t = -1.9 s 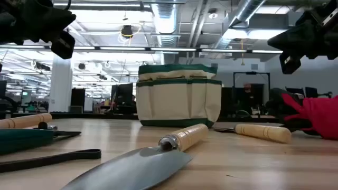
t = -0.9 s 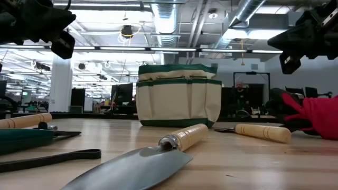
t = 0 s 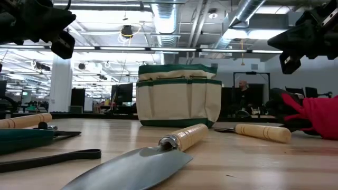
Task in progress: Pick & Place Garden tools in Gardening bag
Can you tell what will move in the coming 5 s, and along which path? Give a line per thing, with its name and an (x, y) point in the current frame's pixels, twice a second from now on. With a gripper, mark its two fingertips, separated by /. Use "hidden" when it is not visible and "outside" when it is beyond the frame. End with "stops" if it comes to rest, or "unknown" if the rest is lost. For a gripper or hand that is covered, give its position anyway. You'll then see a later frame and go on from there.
red and black gardening gloves: (308, 115) (308, 115) (308, 115) (308, 115) (308, 115) (308, 115) (308, 115) (308, 115) (307, 111) (224, 8) (178, 21)
robot's left gripper: (72, 17)/(72, 17) (72, 17)/(72, 17) (74, 13)/(74, 13) outside outside stops
robot's right gripper: (268, 42)/(267, 43) (268, 42)/(267, 43) (268, 42)/(267, 43) (268, 27)/(267, 29) outside (294, 16)/(284, 37) (312, 84)/(300, 90) (316, 130)/(308, 130) (301, 128)/(300, 128) (207, 16)/(207, 18) (164, 28)/(164, 30)

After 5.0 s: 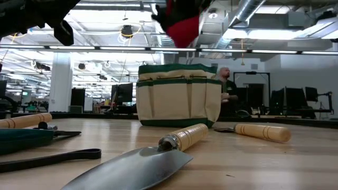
red and black gardening gloves: (178, 21) (178, 49) hidden hidden hidden hidden hidden hidden hidden hidden hidden
wooden-handled garden fork: (255, 132) (255, 132) (255, 132) (255, 132) (255, 132) (255, 132) (255, 132) (254, 132) (251, 132) (268, 133) (250, 68)
robot's right gripper: (164, 28)/(164, 30) (167, 58)/(166, 59) (169, 64)/(169, 68) (190, 36)/(190, 48) (240, 36)/(247, 46) (279, 59)/(241, 60) (273, 111)/(232, 106) (280, 123)/(233, 115) (271, 136)/(232, 128) (270, 141)/(261, 140) (236, 66)/(232, 69)

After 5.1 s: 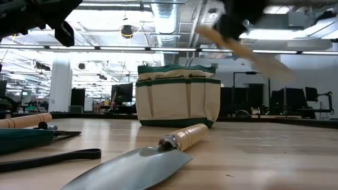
wooden-handled garden fork: (244, 52) (209, 47) (193, 54) (190, 64) hidden hidden hidden hidden hidden hidden hidden
robot's right gripper: (217, 39)/(215, 42) (193, 14)/(195, 16) (190, 43)/(193, 44) (187, 51)/(190, 52) (188, 61)/(191, 62) (191, 66)/(195, 66) (183, 70)/(193, 72) (185, 44)/(197, 49) (171, 42)/(172, 44) (180, 63)/(180, 63) (185, 65)/(185, 65)

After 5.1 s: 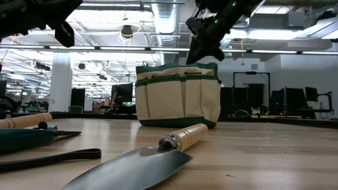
robot's left gripper: (80, 0)/outside (81, 2)/(81, 2) (81, 2)/(81, 2) (81, 2)/(81, 2) (81, 2)/(81, 2) outside outside outside (96, 44)/(96, 44) (61, 68)/(61, 68) (42, 75)/(42, 75)
robot's right gripper: (187, 63)/(187, 63) (199, 66)/(199, 66) (244, 49)/(244, 49) outside (305, 3)/(302, 33) outside/(306, 21) outside/(251, 9) outside outside outside outside

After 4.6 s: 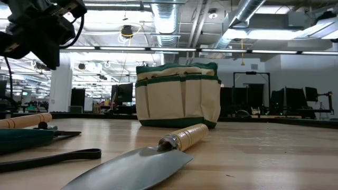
narrow wooden-handled trowel: (16, 122) (16, 122) (16, 122) (16, 122) (19, 123) (23, 118) (84, 44) (133, 9) (158, 24) (171, 35) (161, 23)
robot's left gripper: (56, 67)/(56, 67) (36, 78)/(37, 77) (28, 91)/(47, 84) (23, 115)/(41, 113) (42, 130)/(53, 130) (62, 118)/(62, 118) (113, 26)/(113, 26) outside (160, 1)/(160, 1) (173, 12)/(173, 11) outside

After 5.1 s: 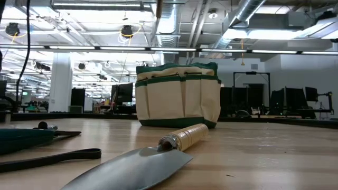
narrow wooden-handled trowel: (158, 20) hidden hidden hidden hidden hidden (167, 28) (167, 46) (168, 54) (170, 60) (170, 63)
robot's right gripper: outside outside outside outside outside outside outside/(173, 1) (163, 31)/(164, 34) (162, 41)/(163, 43) (166, 47)/(166, 49) (166, 49)/(167, 52)

